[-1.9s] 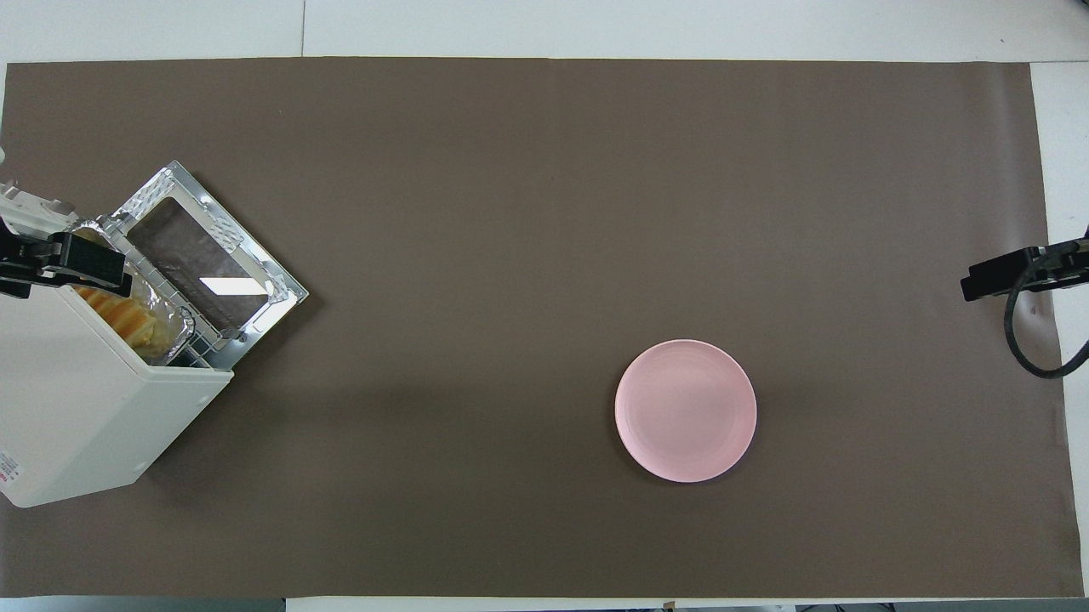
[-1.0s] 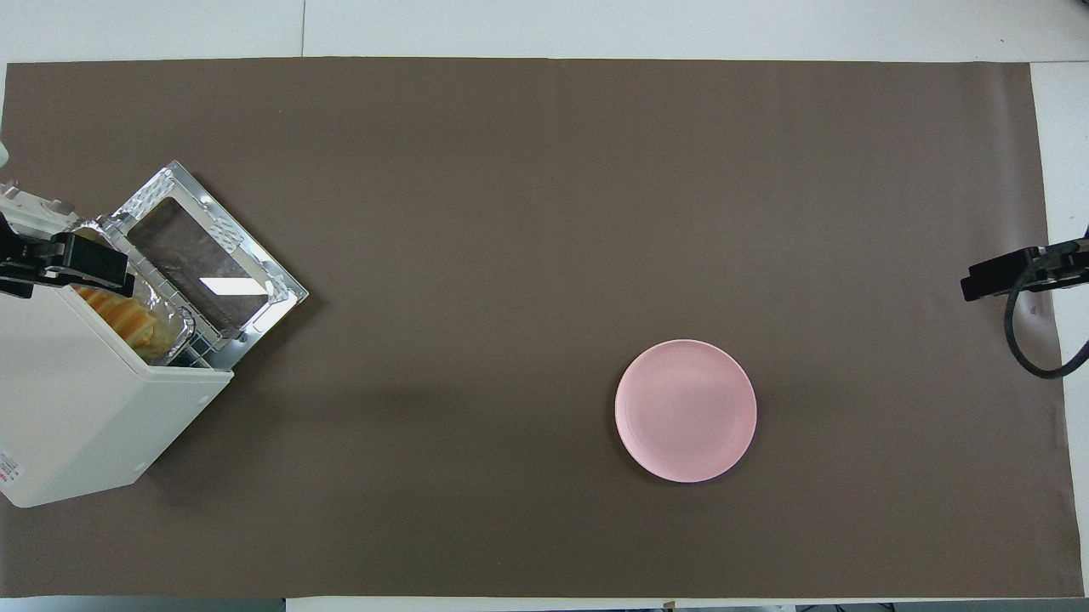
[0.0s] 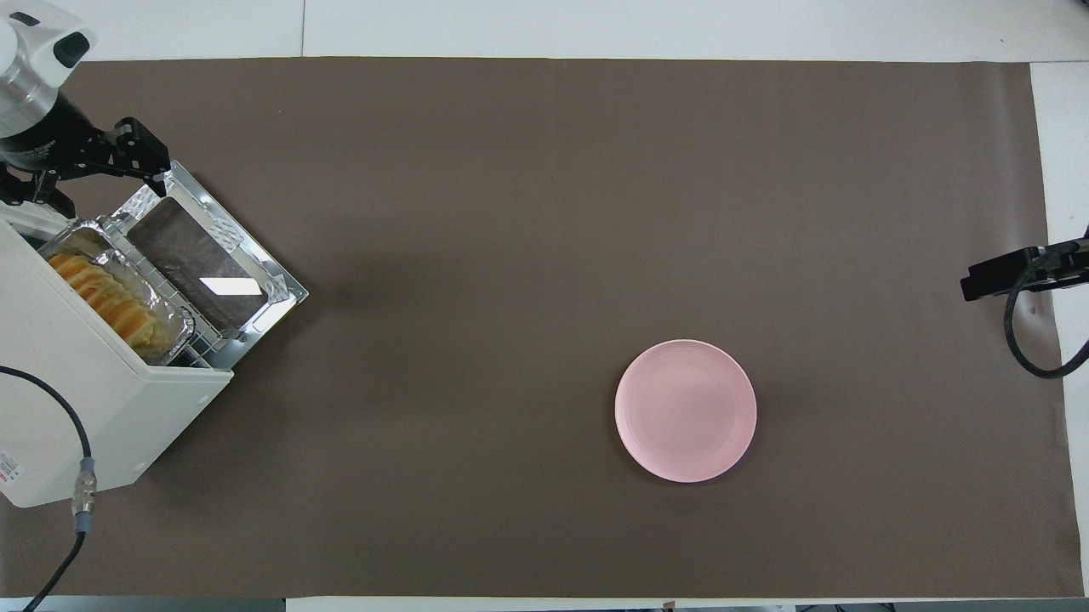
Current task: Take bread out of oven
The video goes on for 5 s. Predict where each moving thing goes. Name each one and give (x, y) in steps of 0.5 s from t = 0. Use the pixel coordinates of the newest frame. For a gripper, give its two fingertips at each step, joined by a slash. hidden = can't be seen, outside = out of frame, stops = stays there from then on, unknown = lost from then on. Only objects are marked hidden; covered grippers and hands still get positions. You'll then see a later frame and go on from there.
aluminium foil tray: (116, 296) (116, 296) (116, 296) (120, 293) (139, 283) (280, 215) (412, 258) (492, 284) stops
golden ridged bread: (107, 301) (107, 301) (107, 301) (113, 296) (133, 282) (279, 203) (409, 244) (488, 269) stops
robot's left gripper: (164, 178)/(82, 205) (187, 198)/(120, 237) (197, 242)/(136, 284) (212, 264)/(163, 300) (187, 266)/(186, 267) (355, 195)/(355, 195) (535, 277)/(534, 277) (545, 301)/(522, 302) (464, 224)/(394, 240) (149, 221)/(61, 245) (111, 270)/(21, 289)
robot's right gripper: (1060, 277)/(970, 289) (1060, 277)/(971, 289) (1061, 277)/(971, 289) (1062, 277)/(972, 289) (1064, 277)/(974, 289) (1065, 278)/(975, 289) (1071, 278)/(981, 288) (1073, 279)/(983, 289) (1053, 269)/(962, 279) (843, 251)/(761, 251) (676, 252)/(605, 239)

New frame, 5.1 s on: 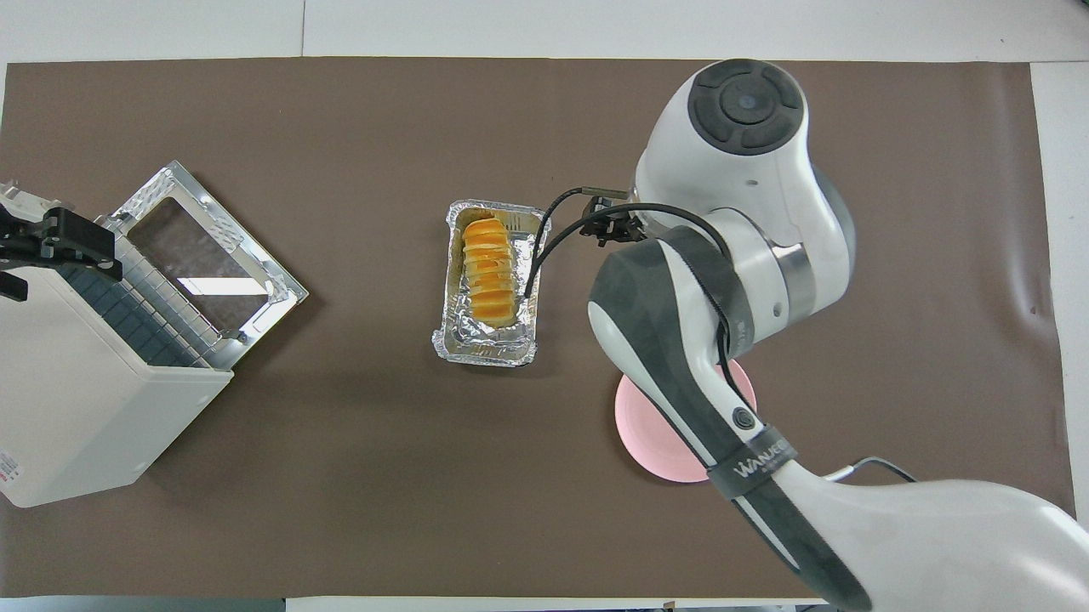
aluminium foil tray: (492, 284) (492, 284) (492, 284) (493, 282) (501, 280) (588, 228) (673, 214) (690, 234) stops
golden ridged bread: (488, 269) (488, 269) (488, 269) (491, 269) (499, 266) (586, 218) (666, 206) (679, 222) stops
robot's left gripper: (113, 273)/(23, 291) (101, 298)/(10, 316) (111, 303)/(19, 318) (107, 289)/(16, 305) (114, 285)/(23, 299) (113, 272)/(21, 284) (111, 261)/(20, 273) stops
robot's right gripper: (649, 251)/(580, 235) (568, 262)/(508, 246) (573, 267)/(515, 252) (555, 269)/(537, 265) (547, 266)/(546, 265) (634, 208)/(632, 207) (727, 187)/(726, 187) (723, 211)/(722, 211) (744, 218)/(712, 218) (748, 214)/(686, 212) (725, 233)/(665, 231)

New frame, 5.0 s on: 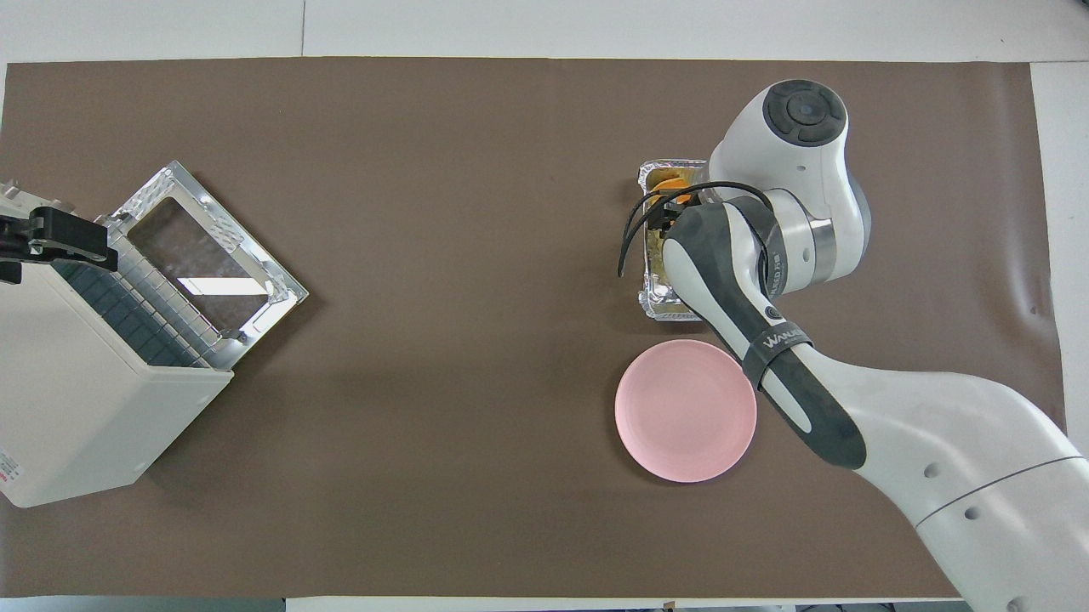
golden ridged bread: (679, 228) (681, 229) (684, 228) (690, 222) (709, 229) (734, 280) (709, 346) (685, 391) (681, 412) stops
robot's right gripper: (725, 233)/(665, 231) (720, 236)/(662, 234) (697, 232)/(677, 232) (696, 225)/(689, 224) (706, 227)/(699, 227) (740, 277)/(733, 276) (707, 367)/(700, 367) (688, 407)/(682, 407) (691, 414)/(672, 414) (715, 399)/(651, 398) (862, 291)/(785, 295)

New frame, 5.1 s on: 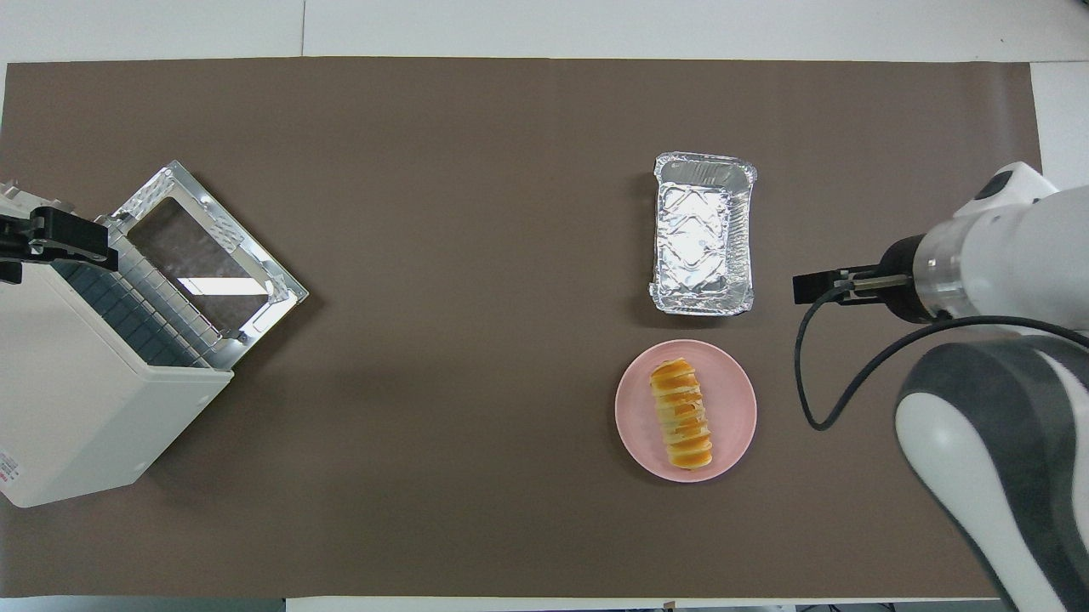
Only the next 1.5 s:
robot's right gripper: (911, 279)/(830, 288) (1024, 302)/(931, 314) (1022, 295)/(931, 306) (1018, 294)/(930, 303)

